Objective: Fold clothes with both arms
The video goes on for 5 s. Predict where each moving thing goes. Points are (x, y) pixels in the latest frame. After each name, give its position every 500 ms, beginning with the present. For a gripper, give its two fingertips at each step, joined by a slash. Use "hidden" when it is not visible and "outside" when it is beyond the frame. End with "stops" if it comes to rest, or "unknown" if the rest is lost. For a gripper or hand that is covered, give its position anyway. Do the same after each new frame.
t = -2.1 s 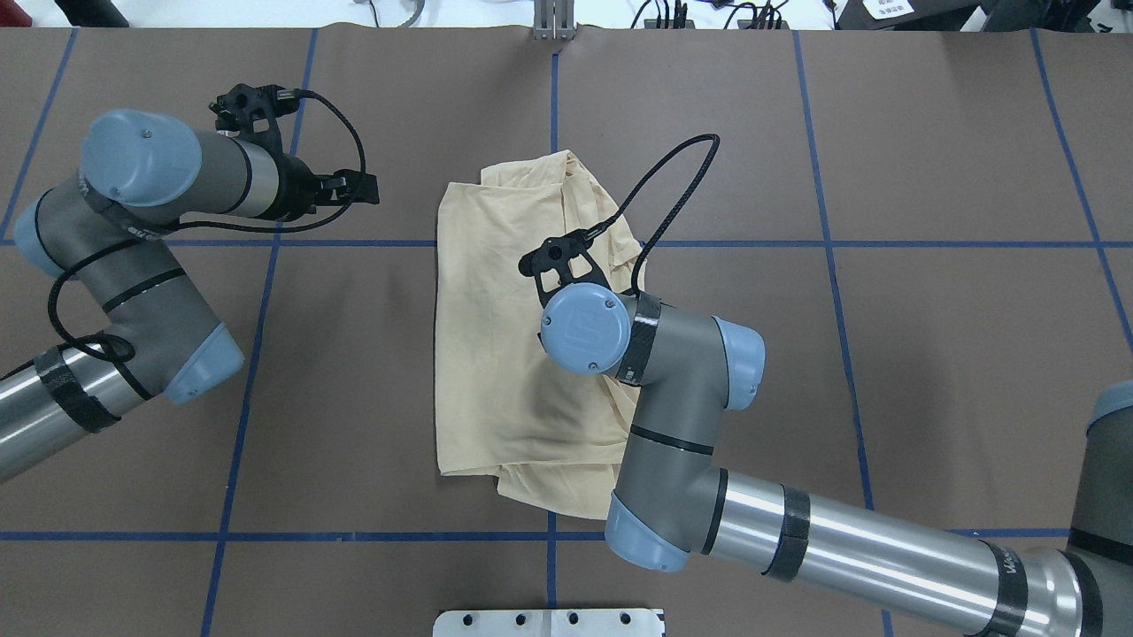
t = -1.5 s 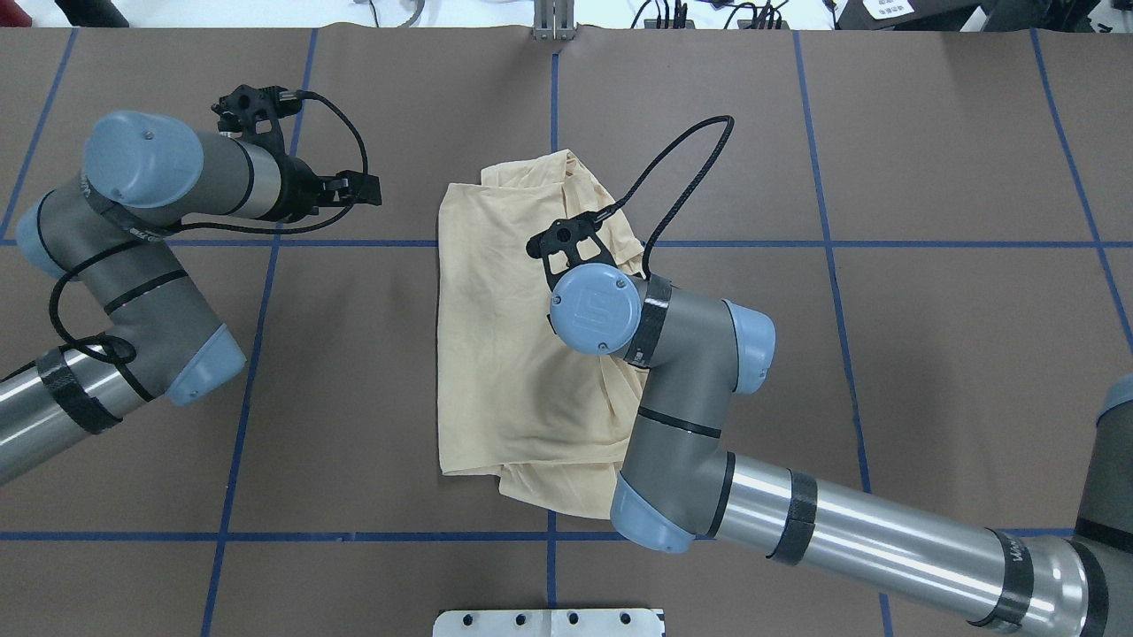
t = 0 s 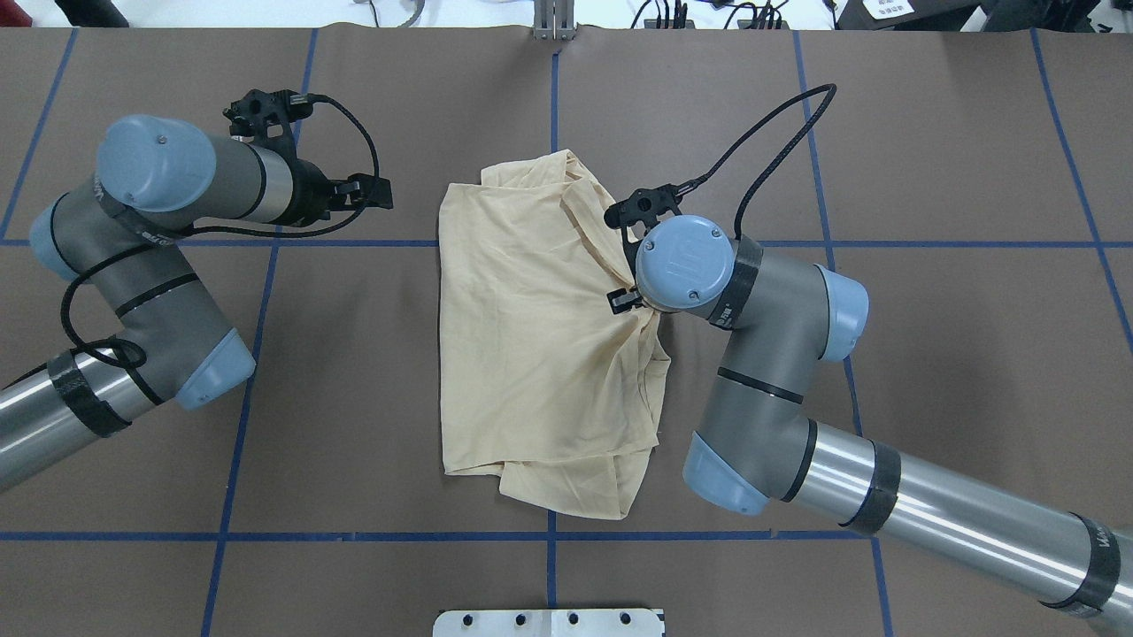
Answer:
robot's right gripper: (641, 297)/(678, 283) (608, 248)/(670, 227) (576, 220)/(634, 201) (571, 216)/(627, 197) (571, 218)/(627, 199) (579, 217)/(634, 197) (613, 198)/(667, 177) (650, 177)/(704, 152) (642, 187)/(699, 162) (637, 257)/(702, 244) (614, 329)/(681, 346)

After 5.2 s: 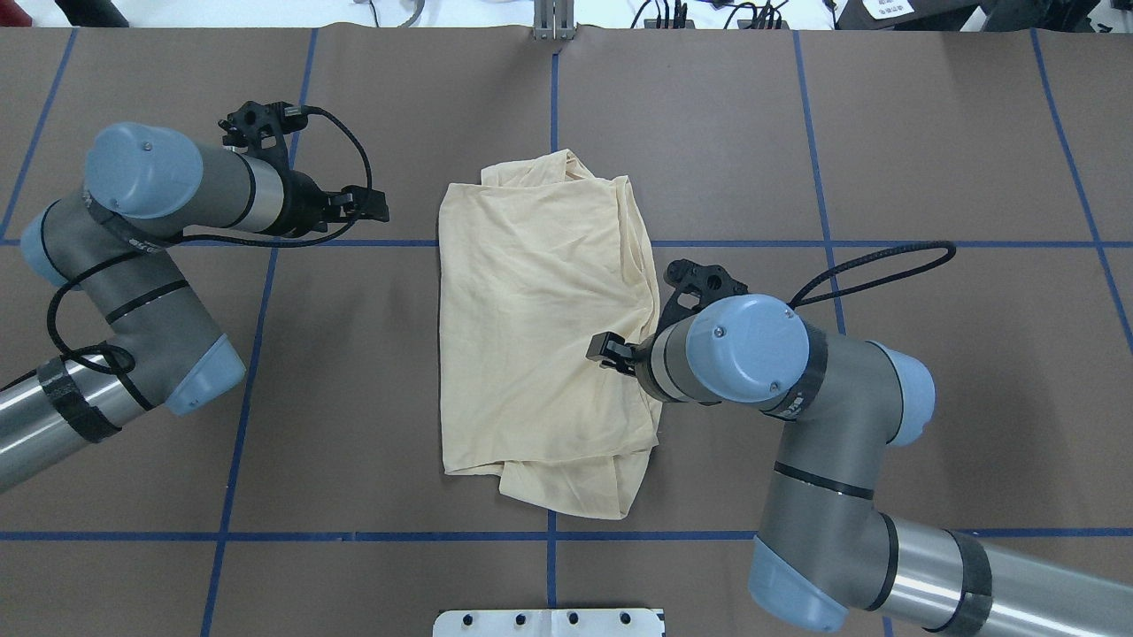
robot's right gripper: (607, 358)/(671, 382) (620, 390)/(676, 416) (620, 416)/(672, 441) (623, 430)/(667, 452) (641, 440)/(643, 440) (651, 441)/(653, 442) (655, 455)/(657, 456) (646, 461)/(664, 470) (637, 456)/(677, 477) (643, 460)/(675, 476) (644, 448)/(672, 464)

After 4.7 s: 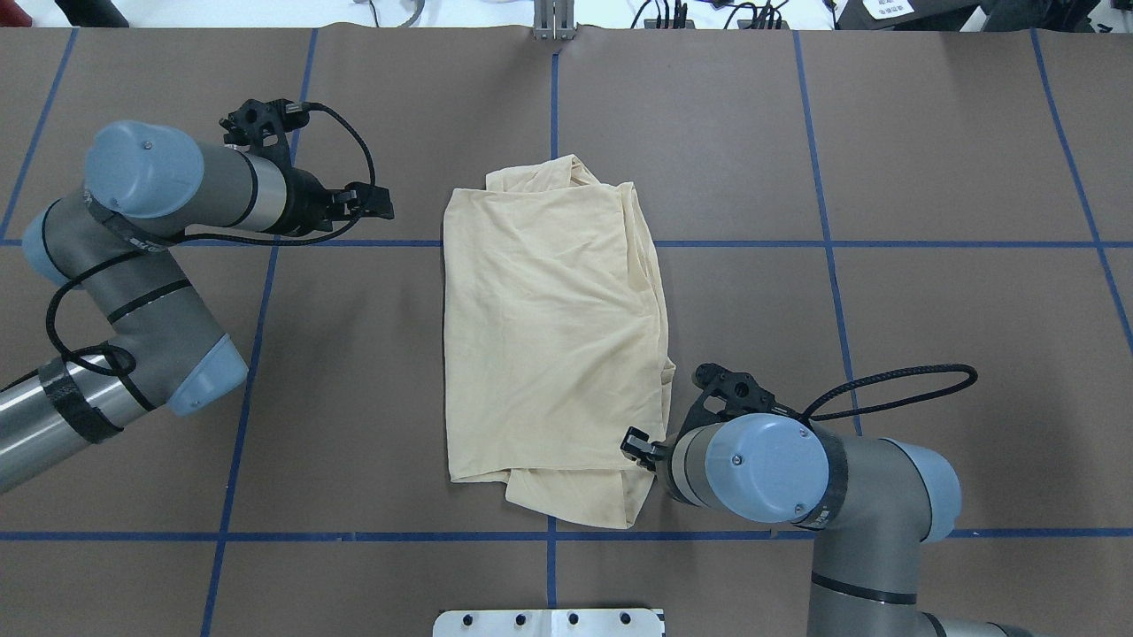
robot's right gripper: (643, 458)/(673, 474) (645, 444)/(673, 458) (648, 447)/(674, 461) (657, 456)/(658, 457) (657, 461)/(658, 461) (662, 461)/(663, 461) (656, 466)/(662, 469) (624, 462)/(679, 491) (595, 450)/(652, 488) stops

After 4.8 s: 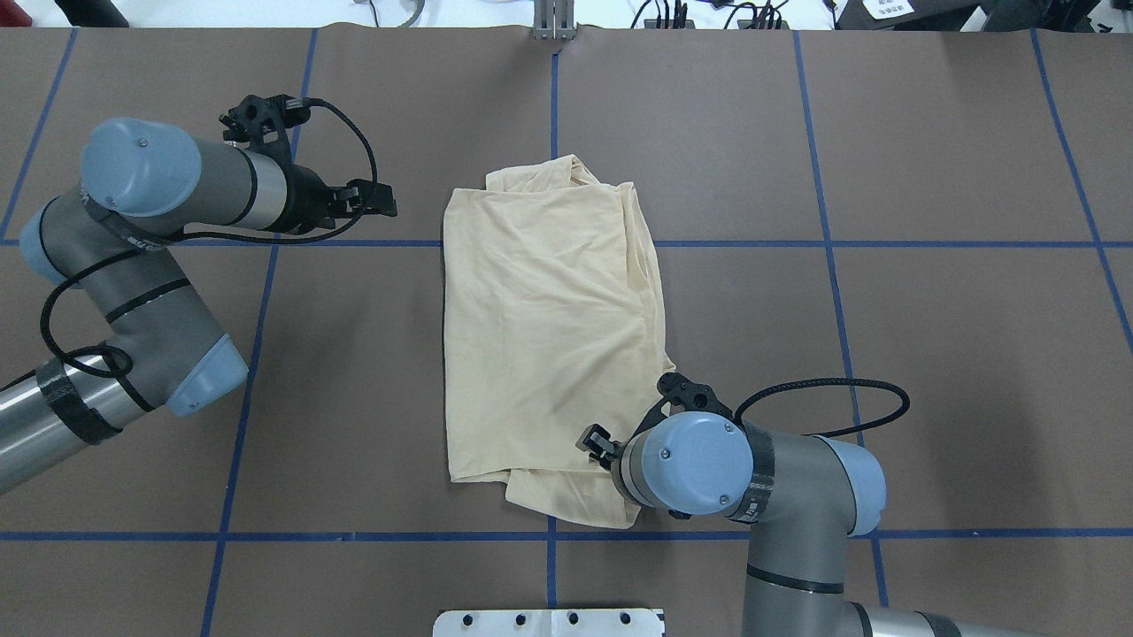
robot's left gripper: (337, 219)/(393, 208) (337, 219)/(394, 208) (337, 219)/(394, 207) (337, 219)/(394, 207) (338, 220)/(395, 207) (382, 286)/(437, 263) (428, 403)/(479, 368) (435, 458)/(483, 420) (438, 476)/(484, 439) (449, 481)/(491, 449) (454, 481)/(492, 452)
robot's right gripper: (597, 455)/(649, 492) (602, 459)/(647, 492) (602, 460)/(647, 492) (611, 465)/(631, 479) (623, 468)/(625, 469) (623, 458)/(625, 459) stops

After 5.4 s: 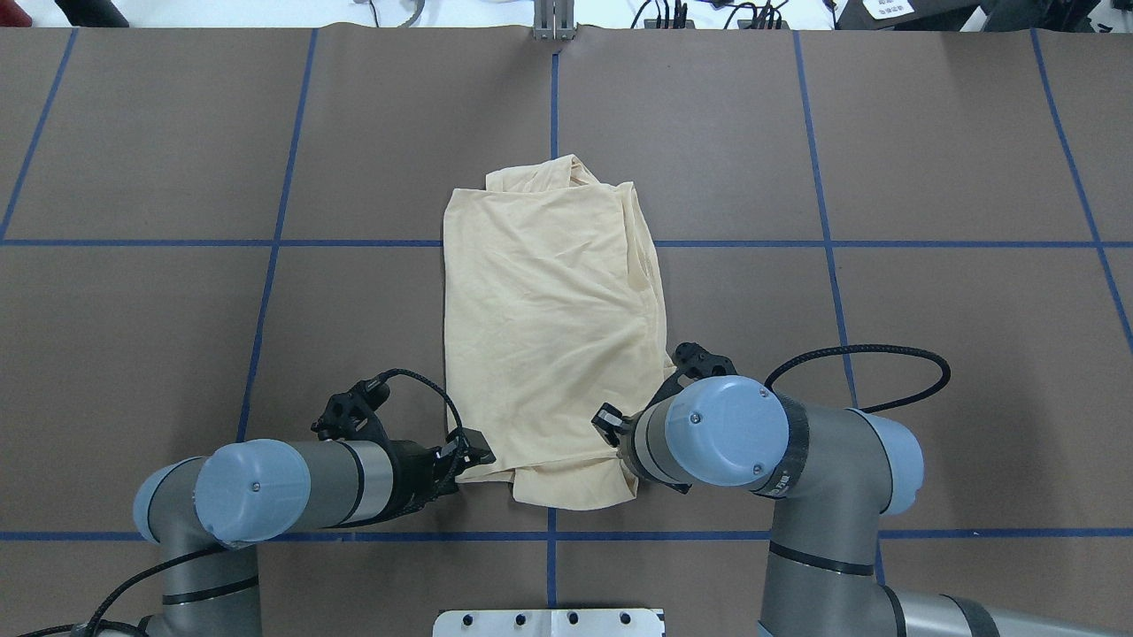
cream shirt: (556, 336) (556, 336) (556, 337) (562, 352) (563, 389) (554, 391) (558, 346) (560, 323) (559, 317) stops
robot's left gripper: (458, 480)/(492, 454) (463, 478)/(490, 457) (479, 469)/(480, 468) (485, 481)/(486, 480) (471, 540)/(473, 539) (471, 542)/(472, 541) (491, 429)/(492, 428) (456, 331)/(457, 330) (469, 296)/(470, 295) (462, 273)/(463, 272) (469, 256)/(471, 255)
robot's right gripper: (624, 452)/(626, 453) (626, 452)/(628, 453) (629, 452)/(631, 454) (647, 470)/(649, 471) (654, 525)/(656, 526) (650, 471)/(652, 473) (639, 357)/(641, 359) (642, 274)/(644, 276) (634, 245)/(636, 246) (625, 238)/(627, 240) (624, 236)/(626, 238)

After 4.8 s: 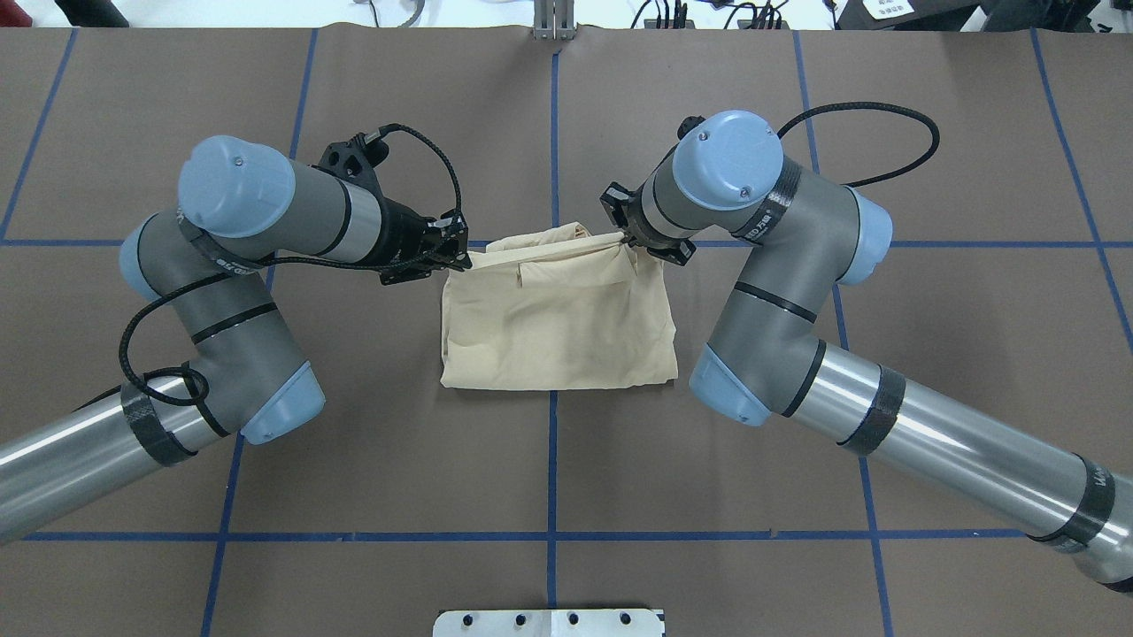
robot's left gripper: (466, 261)/(468, 260) (470, 251)/(471, 250) (467, 247)/(469, 245) (435, 246)/(480, 216) (398, 225)/(449, 194) (342, 219)/(395, 193) (330, 218)/(383, 195) (307, 195)/(363, 177) (191, 129)/(251, 123) (42, 75)/(110, 82) outside/(31, 127)
robot's right gripper: (627, 238)/(629, 239) (612, 232)/(614, 233) (609, 228)/(614, 232) (595, 204)/(635, 235) (573, 210)/(630, 243) (550, 285)/(614, 295) (542, 310)/(606, 307) (570, 256)/(635, 249) (669, 189)/(736, 179) (829, 135)/(899, 123) (979, 120)/(1053, 110)

